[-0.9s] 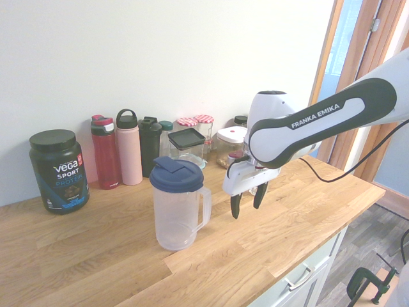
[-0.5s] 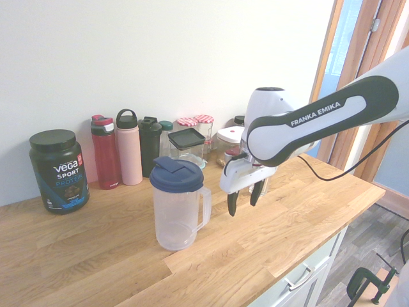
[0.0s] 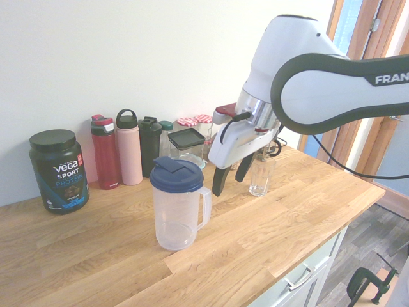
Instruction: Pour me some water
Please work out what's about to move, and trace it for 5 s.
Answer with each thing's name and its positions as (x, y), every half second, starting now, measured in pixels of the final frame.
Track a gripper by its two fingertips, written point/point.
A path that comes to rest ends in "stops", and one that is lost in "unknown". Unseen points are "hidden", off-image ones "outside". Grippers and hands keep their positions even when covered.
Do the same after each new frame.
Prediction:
clear pitcher with blue lid: (178, 204) (178, 204) (178, 204) (178, 204) (178, 203) (184, 196) (230, 182) (298, 171) (329, 163) (321, 159) (311, 154)
robot gripper: (217, 196)/(238, 182) (191, 206)/(214, 189) (189, 213)/(211, 196) (190, 212)/(208, 196) (193, 209)/(205, 198) (203, 201)/(211, 195) (251, 187)/(258, 182) (319, 176)/(325, 173) (351, 166)/(356, 163) (340, 155)/(342, 153) (327, 143)/(328, 141)

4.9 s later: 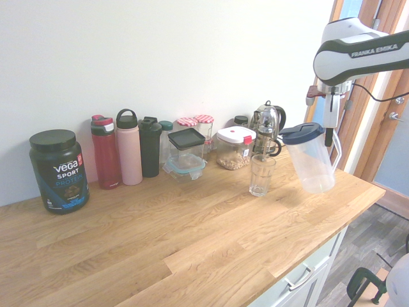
clear pitcher with blue lid: (311, 156) (312, 149) (312, 146) (309, 149) (313, 139) (311, 154) (240, 171) (198, 185) (172, 199) (170, 202) (175, 203)
robot gripper: (328, 146)/(329, 144) (324, 135)/(325, 132) (320, 130)/(321, 128) (317, 133)/(318, 131) (327, 123)/(329, 120) (333, 138)/(335, 135) (265, 165)/(270, 162) (221, 186)/(228, 180) (192, 205)/(201, 196) (189, 208)/(199, 198) (192, 207)/(204, 196)

